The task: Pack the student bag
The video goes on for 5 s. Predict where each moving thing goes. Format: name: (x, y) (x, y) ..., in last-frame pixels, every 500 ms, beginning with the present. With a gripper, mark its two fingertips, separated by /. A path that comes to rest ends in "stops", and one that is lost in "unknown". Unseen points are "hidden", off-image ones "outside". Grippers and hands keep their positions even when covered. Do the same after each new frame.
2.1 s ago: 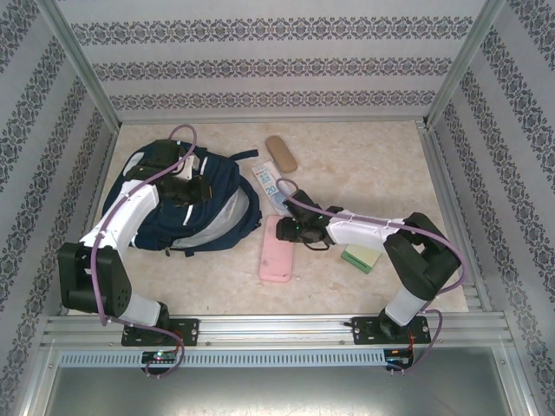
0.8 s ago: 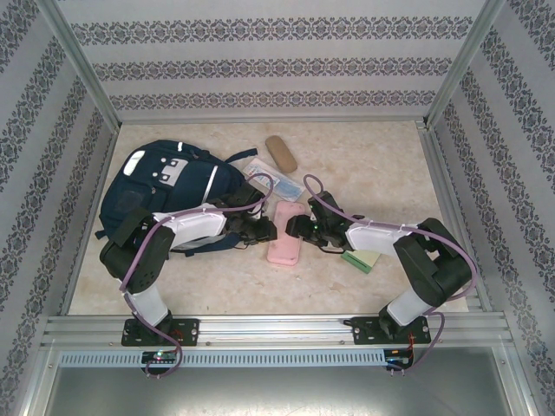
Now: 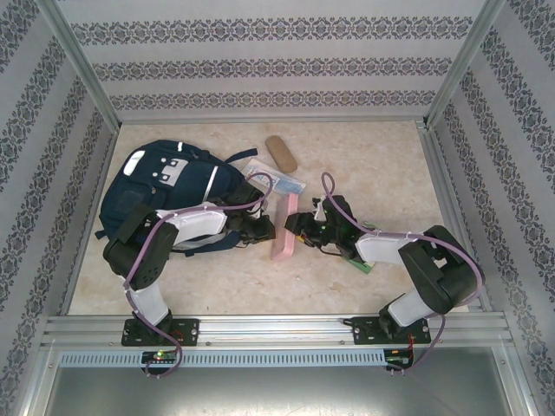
navy blue backpack: (179, 198) (179, 198) (179, 198) (179, 197) (183, 196) (187, 195) (191, 194) (194, 193) (198, 193) (216, 196) (224, 199)
pink pencil case: (285, 227) (292, 230) (293, 227) (293, 223) (286, 213) (280, 203) (262, 198) (237, 196) (228, 197) (249, 201) (259, 204)
robot's left gripper: (271, 239)/(274, 238) (269, 240)/(273, 239) (262, 206)/(270, 205) (220, 206)/(234, 209) (209, 206)/(220, 211) (208, 190)/(209, 190) (202, 176)/(203, 176) (206, 176)/(207, 176) (206, 176)/(206, 176) (210, 173)/(219, 172) (222, 173)/(229, 172)
robot's right gripper: (284, 225)/(291, 232) (287, 232)/(296, 239) (292, 231)/(298, 235) (293, 229)/(298, 232) (292, 227)/(297, 231) (287, 218)/(292, 222) (246, 192)/(252, 198) (218, 191)/(225, 199) (221, 191)/(240, 204) (242, 188)/(266, 199) (265, 190)/(287, 203)

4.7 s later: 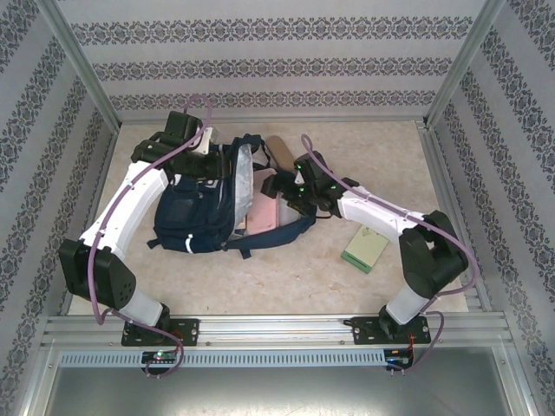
navy blue backpack: (227, 198) (221, 200) (212, 200) (202, 199) stops
yellow and green notepad: (365, 248) (365, 248) (365, 248) (365, 248) (365, 248) (359, 244) (343, 228) (339, 224) (339, 223) (339, 221) (341, 218)
pack of blue pens: hidden hidden hidden (275, 179) (285, 177) stops
robot's left gripper: (218, 171)/(227, 170) (221, 176)/(228, 175) (203, 180)/(218, 180) (250, 194)/(267, 195) (301, 218)/(315, 219) (303, 221)/(316, 223) (297, 221)/(310, 221) (303, 221)/(317, 220) (309, 221)/(322, 220) (315, 222)/(326, 221) (324, 222)/(330, 219)
robot's right gripper: (265, 190)/(288, 203) (253, 181)/(273, 196) (273, 174)/(294, 190) (346, 213)/(372, 230) (362, 248)/(384, 269) (351, 246)/(372, 263) (313, 233)/(333, 248) (342, 222)/(360, 233) (346, 228)/(361, 236) stops

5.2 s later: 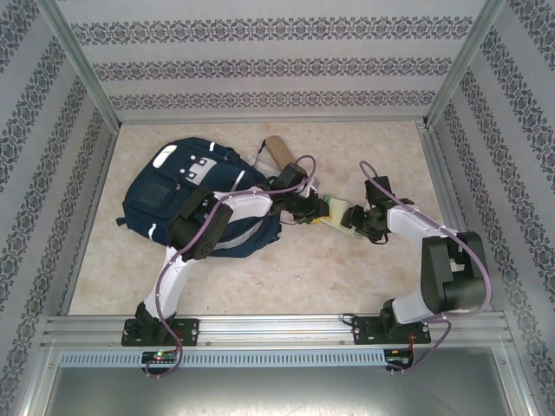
yellow and green notepad: (343, 217) (332, 192) (329, 192) (326, 192) (319, 192) (306, 192) (292, 192) (282, 190) (290, 188) (299, 188) (277, 186)
pack of blue pens: (288, 177) hidden hidden hidden (277, 181) stops
robot's left gripper: (327, 219)/(330, 217) (317, 195)/(320, 193) (317, 187)/(319, 185) (298, 191)/(307, 185) (234, 190)/(250, 193) (236, 206)/(241, 209) (231, 180)/(232, 180) (219, 162)/(219, 162) (227, 189)/(239, 190) (241, 207)/(252, 213) (236, 196)/(237, 196)
robot's right gripper: (346, 224)/(362, 232) (344, 192)/(358, 211) (343, 177)/(346, 191) (346, 184)/(347, 187) (335, 192)/(336, 195) (330, 195)/(331, 198) (320, 195)/(321, 197) (279, 183)/(280, 185) (307, 185)/(308, 188) (322, 188)/(323, 190) (312, 192)/(314, 194)

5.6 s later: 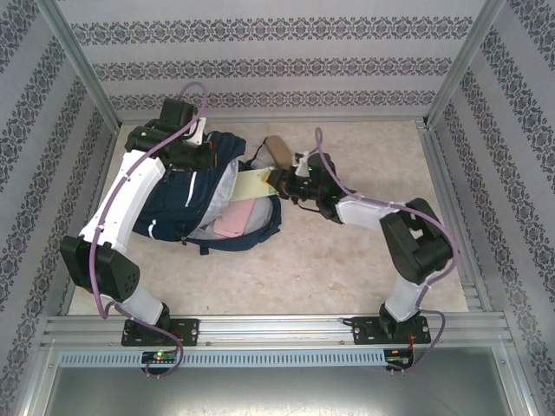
pack of blue pens: (277, 181) (277, 181) hidden hidden (275, 179) (286, 191) (299, 205) (310, 217) stops
robot's left gripper: (212, 162)/(213, 162) (218, 160)/(219, 160) (217, 161)/(218, 161) (215, 163)/(215, 163) (204, 161)/(204, 161) (204, 166)/(207, 166) (209, 173)/(219, 171) (269, 207)/(275, 207) (292, 206)/(296, 206) (295, 216)/(299, 216) (295, 217)/(298, 217)
robot's right gripper: (264, 180)/(266, 182) (212, 179)/(214, 182) (211, 175)/(226, 188) (245, 180)/(266, 192) (291, 177)/(301, 181) (291, 187)/(299, 189) (305, 220)/(314, 223) (305, 222)/(314, 225) (316, 218)/(324, 222) stops

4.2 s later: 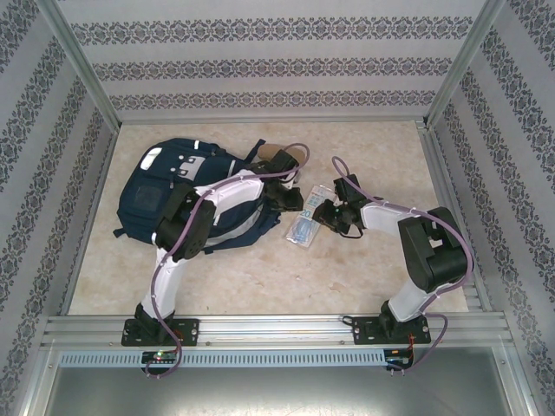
pack of blue pens: (310, 217) (310, 216) (308, 215) (305, 211) (313, 208) (313, 207) (295, 203) (258, 189) hidden hidden hidden
robot's left gripper: (295, 210)/(300, 210) (295, 217)/(298, 216) (295, 217)/(298, 217) (295, 216)/(298, 216) (282, 193)/(292, 194) (236, 192)/(248, 197) (236, 196)/(237, 196) (209, 165)/(210, 165) stops
robot's right gripper: (316, 218)/(323, 223) (319, 219)/(326, 224) (316, 220)/(324, 225) (304, 215)/(306, 216) (313, 209)/(314, 210) (312, 211)/(313, 212) (304, 213)/(305, 214) (265, 189)/(266, 190) (204, 186)/(209, 190) (223, 191)/(239, 197) (274, 177)/(276, 178)

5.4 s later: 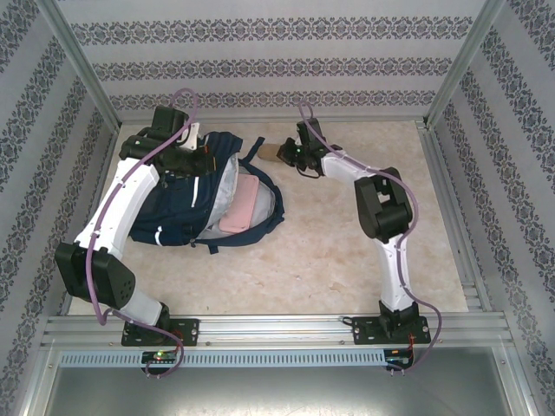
brown glasses case: (281, 153) (284, 156) (295, 190) (307, 224) (304, 222) (302, 221) (299, 220) (269, 211) (245, 204) hidden hidden
robot's left gripper: (212, 167)/(213, 167) (213, 169)/(213, 169) (214, 170)/(214, 170) (216, 171)/(216, 171) (216, 172)/(217, 172) (216, 174)/(217, 174) (216, 174)/(217, 173) (214, 171)/(215, 171) (214, 170)/(214, 170) (214, 170)/(214, 170) (213, 179)/(225, 175)
robot's right gripper: (281, 154)/(281, 154) (288, 148)/(289, 148) (307, 191)/(311, 194) (298, 210)/(318, 215) (296, 218)/(319, 221) (289, 215)/(313, 219) (290, 215)/(307, 217) (275, 196)/(293, 198) (225, 193)/(241, 196) (223, 192)/(251, 197) (259, 185)/(286, 193)

